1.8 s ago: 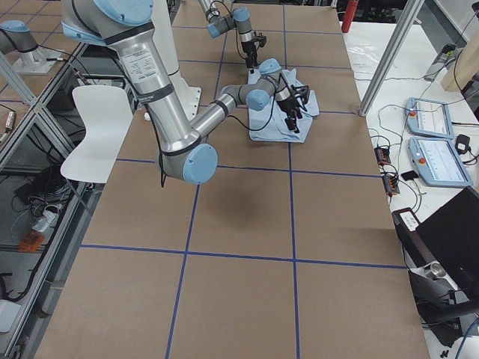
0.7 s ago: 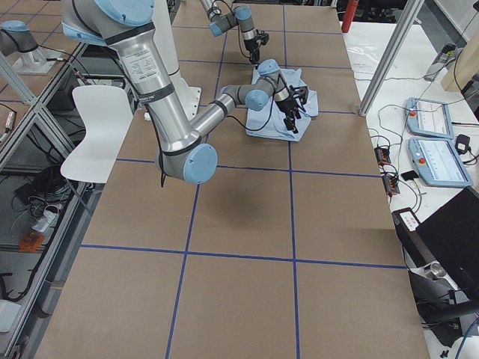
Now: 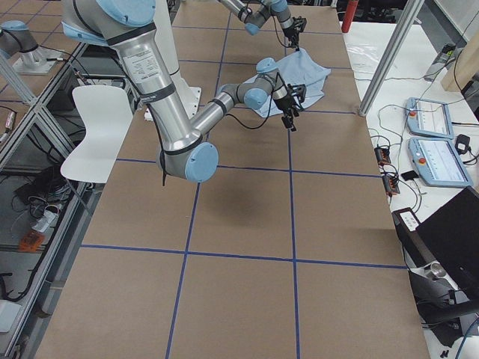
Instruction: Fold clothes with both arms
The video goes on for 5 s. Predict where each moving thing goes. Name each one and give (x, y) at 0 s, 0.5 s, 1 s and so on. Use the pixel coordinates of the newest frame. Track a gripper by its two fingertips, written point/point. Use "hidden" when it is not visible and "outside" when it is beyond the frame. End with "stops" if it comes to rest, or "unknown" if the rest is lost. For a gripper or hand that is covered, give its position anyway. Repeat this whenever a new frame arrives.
light blue shirt: (289, 83) (292, 83) (295, 82) (296, 82) (296, 82) (296, 82) (296, 84) (293, 90) (290, 96) (288, 102) (286, 105)
robot's left gripper: (297, 51)/(297, 51) (321, 52)/(321, 52) (324, 47)/(322, 53) (321, 42)/(316, 52) stops
robot's right gripper: (297, 117)/(294, 131) (296, 115)/(293, 128) (299, 101)/(294, 115) (306, 88)/(298, 100) (305, 91)/(296, 103) (302, 98)/(295, 107) (299, 99)/(293, 107) (297, 101)/(296, 102) (289, 106)/(289, 107) (274, 122)/(274, 122) (276, 118)/(272, 125)

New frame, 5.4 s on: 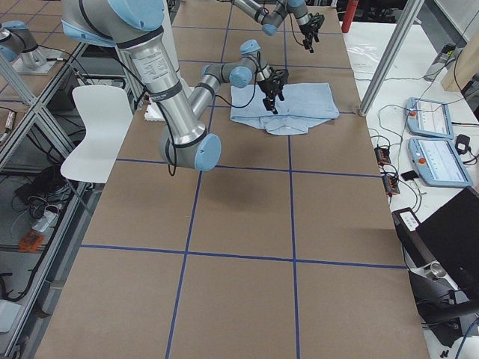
robot's left gripper: (317, 43)/(312, 53) (317, 44)/(311, 53) (317, 43)/(311, 53) (317, 43)/(311, 53) (317, 44)/(311, 53) (317, 43)/(311, 53) (316, 43)/(311, 52) (315, 42)/(310, 52) (314, 42)/(309, 52) (308, 44)/(302, 52) (279, 56)/(275, 60)
robot's right gripper: (282, 102)/(276, 115) (292, 90)/(288, 100) (286, 90)/(285, 97) (284, 94)/(284, 101) (282, 99)/(282, 105) (282, 102)/(283, 107) (288, 106)/(291, 109) (287, 131)/(292, 132) (289, 138)/(295, 141) (282, 115)/(285, 125) (273, 110)/(272, 126)

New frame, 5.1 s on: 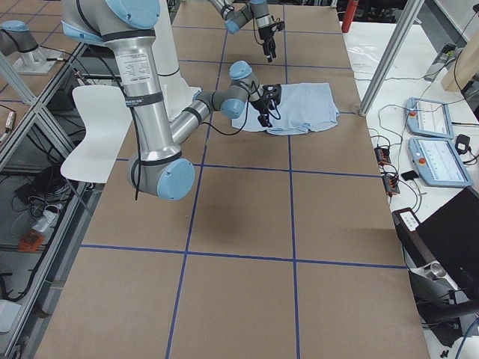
robot's left gripper: (274, 59)/(270, 63) (250, 79)/(249, 84) (246, 84)/(245, 87) (242, 85)/(241, 89) (239, 86)/(237, 90) (238, 86)/(236, 90) stops
robot's right gripper: (273, 111)/(271, 127) (271, 112)/(269, 128) (271, 112)/(269, 129) (271, 112)/(268, 129) (270, 112)/(268, 128) (270, 112)/(267, 128) (269, 112)/(266, 128) (265, 106)/(260, 122) (253, 102)/(244, 115) (243, 107)/(232, 117) (241, 111)/(229, 120)

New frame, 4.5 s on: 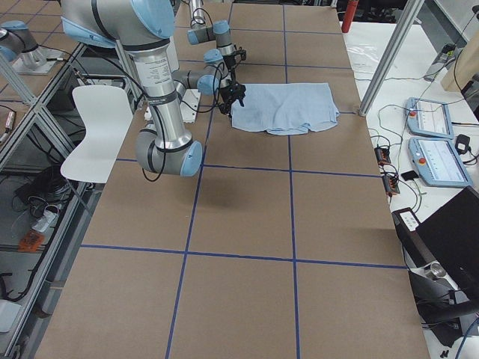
light blue shirt: (284, 108) (284, 108) (284, 108) (284, 108) (284, 107) (284, 106) (280, 106) (271, 104) (263, 103) (264, 102) (269, 103)
robot's left gripper: (235, 89)/(235, 89) (235, 89)/(235, 89) (235, 88)/(235, 88) (235, 88)/(235, 88) (235, 87)/(235, 88) (235, 87)/(235, 87) (229, 72)/(229, 72) (220, 53)/(220, 53) (232, 57)/(232, 57) (262, 59)/(262, 59) (285, 70)/(285, 70)
robot's right gripper: (243, 107)/(231, 117) (240, 111)/(229, 120) (240, 110)/(230, 119) (241, 110)/(231, 118) (238, 113)/(236, 114) (238, 111)/(238, 111) (233, 95)/(233, 95) (225, 77)/(225, 78) (241, 74)/(241, 75) (266, 83)/(265, 83) (286, 91)/(286, 91)

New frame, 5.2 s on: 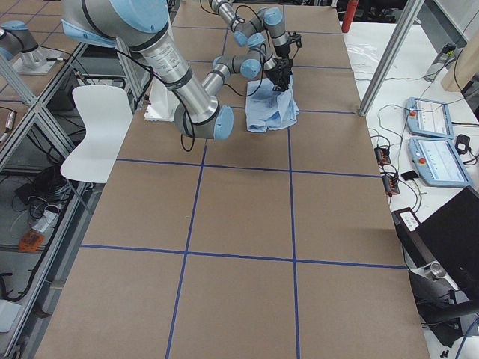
robot's left gripper: (290, 75)/(290, 75) (292, 78)/(292, 78) (293, 73)/(292, 78) (291, 70)/(289, 79) (282, 75)/(279, 84) (274, 79)/(270, 87) (271, 80)/(269, 84) (270, 81)/(270, 82) (267, 78)/(267, 78) (262, 74)/(262, 74) (261, 72)/(259, 76)
robot's right gripper: (290, 94)/(289, 95) (291, 99)/(291, 100) (295, 95)/(292, 100) (295, 93)/(291, 106) (291, 98)/(287, 111) (291, 98)/(287, 111) (291, 98)/(287, 111) (291, 98)/(287, 111) (291, 98)/(287, 111) (291, 98)/(287, 112) (287, 101)/(283, 114)

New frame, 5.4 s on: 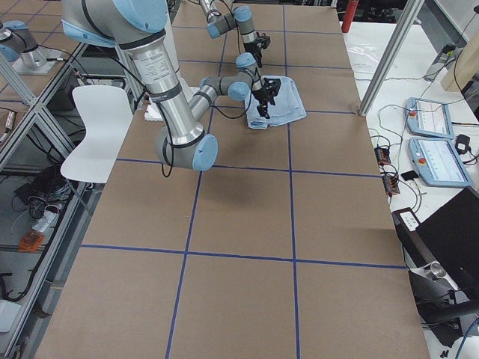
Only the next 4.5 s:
robot's left gripper: (261, 69)/(256, 76) (260, 69)/(255, 76) (260, 69)/(255, 76) (260, 68)/(255, 76) (260, 66)/(255, 73) (272, 40)/(265, 48) (284, 4)/(276, 13) outside/(275, 0) outside/(266, 1) outside/(259, 0)
robot's right gripper: (273, 105)/(269, 118) (253, 108)/(249, 121) (250, 112)/(246, 124) (255, 107)/(252, 119) (270, 101)/(268, 114) (289, 122)/(292, 137) (285, 181)/(294, 201) (253, 229)/(256, 255) (247, 232)/(248, 258) (247, 232)/(248, 258)

